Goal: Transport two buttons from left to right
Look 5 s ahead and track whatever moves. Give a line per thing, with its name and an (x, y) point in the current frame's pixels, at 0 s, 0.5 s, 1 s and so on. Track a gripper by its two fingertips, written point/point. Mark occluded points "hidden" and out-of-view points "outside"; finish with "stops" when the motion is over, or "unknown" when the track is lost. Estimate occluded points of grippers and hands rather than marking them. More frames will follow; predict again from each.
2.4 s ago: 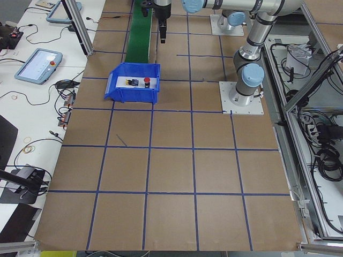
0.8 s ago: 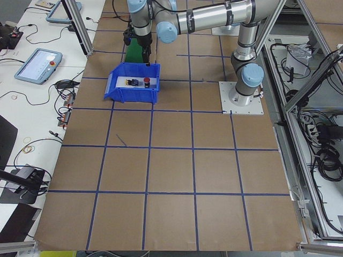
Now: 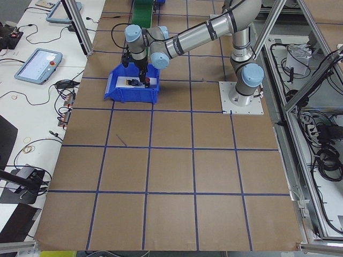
red push button: (147, 82) (147, 82) (146, 80) (145, 76) (143, 72) (139, 59) (137, 54) (136, 54) (136, 56) (136, 55) (136, 53)
robot's left gripper: (145, 84)/(146, 72) (147, 87)/(148, 76) (148, 87)/(149, 79) (147, 84)/(147, 79) (145, 72)/(145, 68) (141, 60)/(140, 56) (139, 53)/(138, 49) (136, 56)/(136, 52) (137, 57)/(136, 52) (136, 55)/(135, 45) (132, 53)/(131, 41)
robot's right gripper: outside outside outside outside outside outside outside outside outside (160, 2)/outside (158, 5)/outside

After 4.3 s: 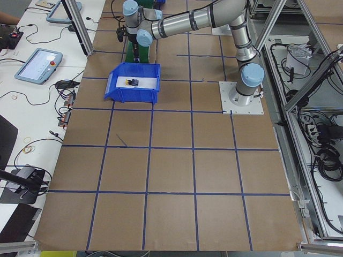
red push button: (136, 56) (136, 54) (136, 51) hidden hidden hidden hidden (137, 43) (137, 42) (137, 41) hidden
yellow push button: (132, 82) (132, 82) (132, 82) (132, 82) (132, 82) (132, 82) (132, 82) (132, 82) (132, 82) (131, 82) (133, 74)
robot's left gripper: (137, 58)/(136, 49) (134, 50)/(133, 39) (130, 66)/(130, 54) (133, 77)/(133, 65) (133, 83)/(133, 71) (133, 86)/(133, 74) (134, 87)/(134, 75) (135, 88)/(135, 76) (136, 88)/(136, 78) (136, 86)/(136, 81) (136, 83)/(136, 78)
robot's right gripper: (161, 0)/outside (158, 4)/outside (156, 6)/outside (154, 7)/(146, 2) (154, 7)/(143, 5) (151, 8)/(140, 7) stops

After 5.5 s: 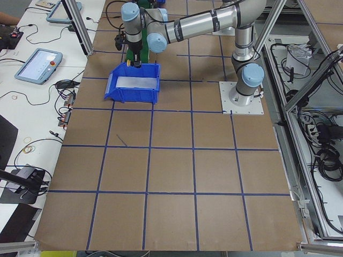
yellow push button: (134, 64) (137, 48) (137, 50) (137, 54) (137, 56) (138, 55) (138, 54) (138, 52) (138, 52) (138, 50) (138, 49)
robot's left gripper: (138, 68)/(139, 62) (142, 51)/(141, 46) (142, 52)/(141, 47) (140, 58)/(140, 54) (141, 60)/(140, 54) (147, 52)/(145, 42) (164, 46)/(163, 36) (167, 42)/(167, 32) (164, 42)/(166, 31) (163, 43)/(164, 32) (165, 45)/(164, 34)

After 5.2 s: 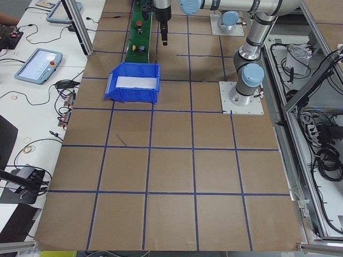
red push button: (139, 27) (139, 26) (140, 25) (140, 23) (140, 22) (140, 21) (140, 21) (140, 20) (140, 18) stops
yellow push button: (138, 48) (139, 47) (139, 46) (139, 44) (139, 43) (139, 42) (139, 41) (139, 40) (140, 39) stops

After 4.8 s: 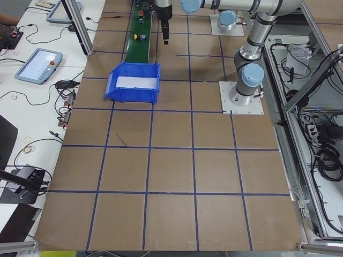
red push button: (140, 17) (141, 16) (141, 15) (141, 14) (141, 13) (141, 12) (141, 11) (141, 11) stops
yellow push button: (140, 37) (140, 36) (140, 35) (140, 34) (140, 33) (140, 32) (141, 31) (141, 30) (141, 29) stops

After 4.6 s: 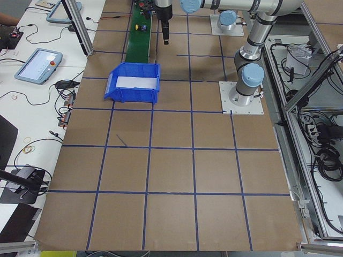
yellow push button: (141, 27) (141, 26) (141, 26) (141, 25) (141, 23) (141, 23) (142, 22) (142, 21) stops
robot's right gripper: (148, 10)/(138, 9) (148, 10)/(138, 8) (147, 10)/(140, 9) (144, 3)/(140, 3) outside outside outside outside outside outside (146, 1)/outside

